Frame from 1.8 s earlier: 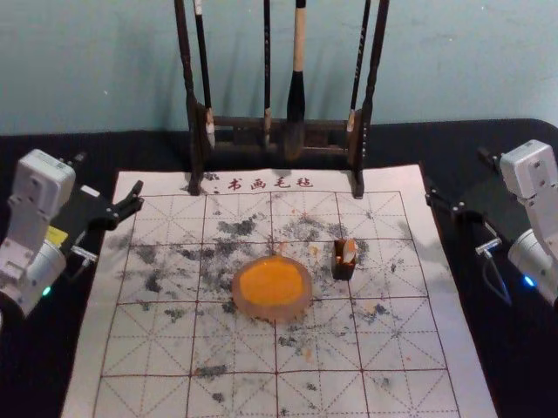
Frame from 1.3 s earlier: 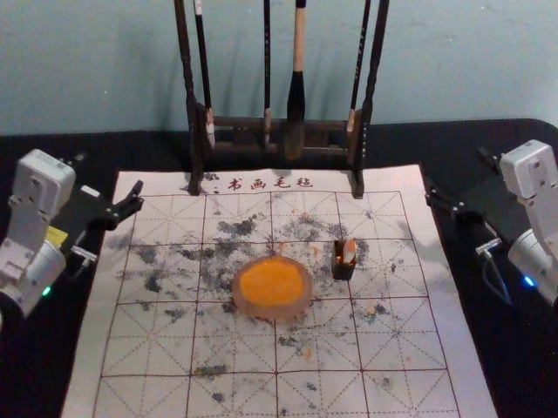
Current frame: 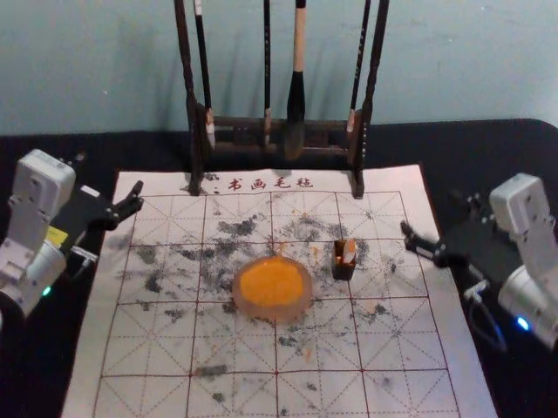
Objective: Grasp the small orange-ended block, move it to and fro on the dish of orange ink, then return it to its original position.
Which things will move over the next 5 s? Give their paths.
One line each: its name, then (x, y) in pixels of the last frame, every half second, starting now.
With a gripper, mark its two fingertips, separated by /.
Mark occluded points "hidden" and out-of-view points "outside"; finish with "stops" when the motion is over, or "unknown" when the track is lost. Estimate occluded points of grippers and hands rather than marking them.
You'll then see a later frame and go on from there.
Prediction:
robot's right gripper: (404, 223)/(451, 193) (359, 278)/(403, 244) (330, 262)/(377, 233) (327, 256)/(374, 228) (327, 255)/(375, 228) (328, 251)/(376, 225) (330, 249)/(374, 225) (340, 243)/(363, 230) (349, 240)/(357, 236) (350, 240)/(357, 236) (345, 228)/(352, 224)

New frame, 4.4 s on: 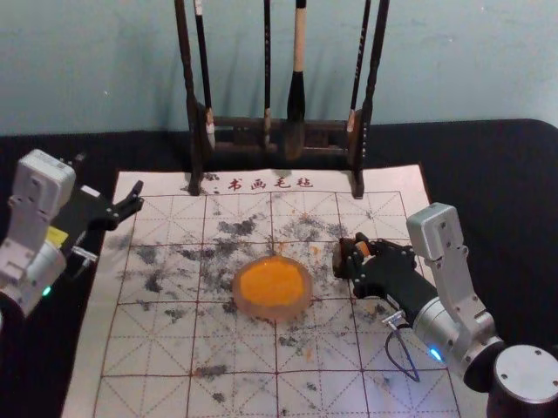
orange ink stick block: (353, 257) (348, 248) (347, 229) (331, 220) (304, 224) (276, 227) (270, 243) (269, 250) (269, 255) (271, 259) (273, 259)
robot's right gripper: (350, 240)/(357, 236) (347, 231)/(354, 228) (339, 216)/(346, 212) (337, 183)/(343, 177) (296, 174)/(300, 167) (261, 210)/(264, 203) (256, 232)/(258, 224) (257, 242)/(259, 235) (255, 242)/(256, 235) (257, 248)/(258, 241) (259, 248)/(260, 241)

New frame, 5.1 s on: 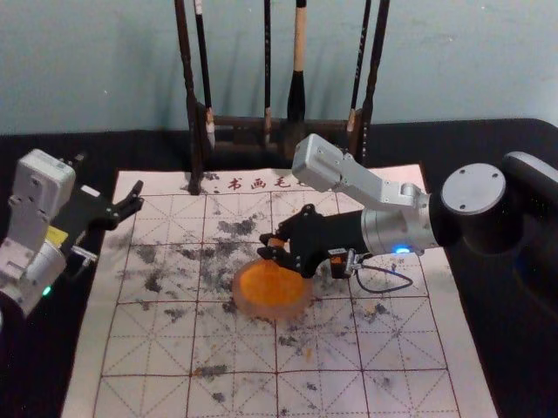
orange ink stick block: (273, 259) (282, 259) (286, 272) (280, 281) (269, 276) (269, 267) (276, 259) (286, 268) (282, 279) (274, 281) (272, 273)
robot's right gripper: (260, 248)/(261, 240) (269, 248)/(271, 240) (276, 262)/(277, 254) (266, 273)/(266, 265) (252, 268)/(253, 260) (249, 254)/(251, 246) (263, 248)/(264, 240) (274, 258)/(275, 250) (268, 272)/(269, 264) (252, 272)/(253, 264) (241, 265)/(242, 257)

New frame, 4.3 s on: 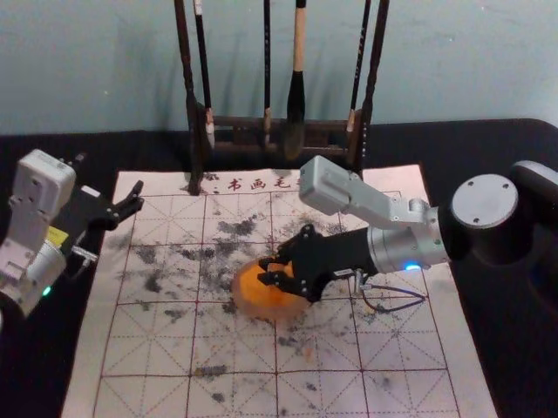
orange ink stick block: (275, 284) (272, 276) (270, 268) (271, 263) (284, 268) (279, 279) (272, 285) (263, 276) (263, 267) (268, 258) (272, 245)
robot's right gripper: (259, 274)/(260, 266) (245, 269)/(246, 261) (243, 255)/(244, 247) (257, 250)/(258, 243) (270, 257)/(271, 250) (269, 272)/(270, 264) (255, 276)/(256, 268) (243, 266)/(244, 258) (246, 252)/(248, 245) (255, 248)/(256, 241) (257, 230)/(260, 223)

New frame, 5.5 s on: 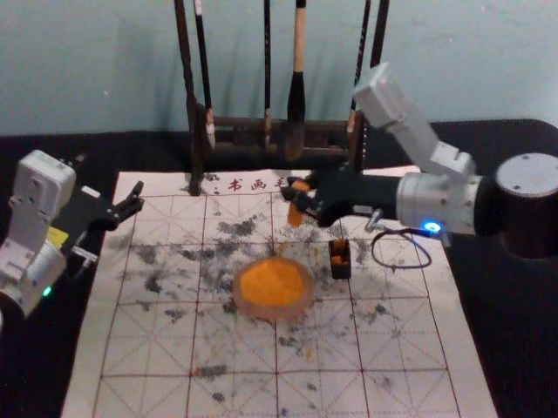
orange ink stick block: (297, 204) (345, 200) (347, 216) (348, 231) (345, 235) (347, 237) (346, 242) (346, 247) (345, 250) stops
robot's right gripper: (284, 186)/(288, 180) (334, 182)/(340, 177) (344, 207)/(350, 203) (337, 211)/(342, 207) (335, 215)/(341, 211) (337, 217)/(342, 213) (335, 224)/(341, 220) (333, 229)/(339, 225) (333, 233)/(338, 228) (330, 233)/(340, 225) (320, 240)/(347, 217)

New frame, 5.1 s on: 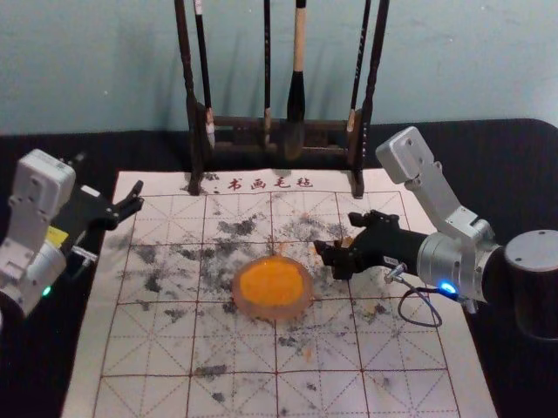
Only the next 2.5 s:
robot's right gripper: (318, 242)/(349, 216) (317, 202)/(360, 171) (377, 177)/(429, 154) (381, 197)/(431, 174) stops

